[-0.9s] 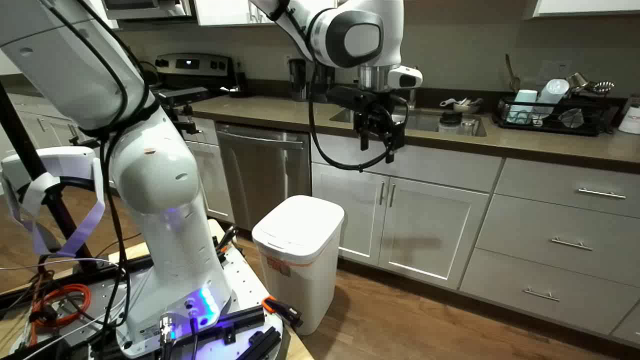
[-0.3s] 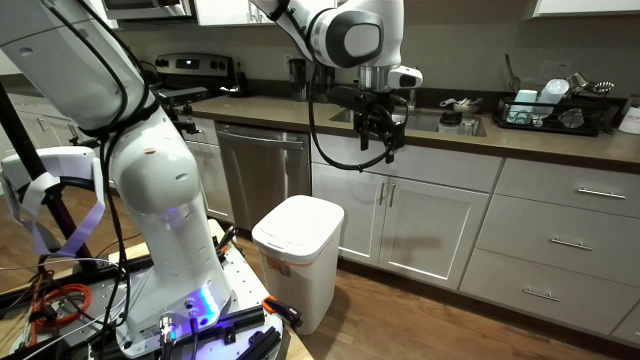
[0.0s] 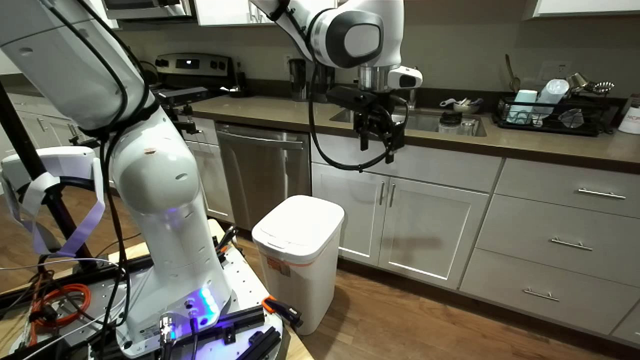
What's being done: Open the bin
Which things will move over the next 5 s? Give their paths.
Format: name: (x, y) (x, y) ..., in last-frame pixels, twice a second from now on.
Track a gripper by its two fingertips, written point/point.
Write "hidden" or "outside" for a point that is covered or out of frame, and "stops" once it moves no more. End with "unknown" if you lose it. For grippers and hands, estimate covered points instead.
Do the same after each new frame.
white bin lid: (301, 221) (301, 221) (301, 221) (301, 221) (301, 221) (301, 221) (301, 221) (301, 221) (308, 202) (315, 184) (317, 183)
gripper: (389, 163)/(366, 151) (364, 188)/(344, 174) (338, 211)/(319, 197) (316, 221)/(297, 208) (299, 231)/(283, 220) (288, 238)/(281, 234) (281, 246)/(275, 242) (283, 246)/(277, 242) (282, 247)/(281, 246) (283, 245)/(282, 244) (289, 234)/(288, 234)

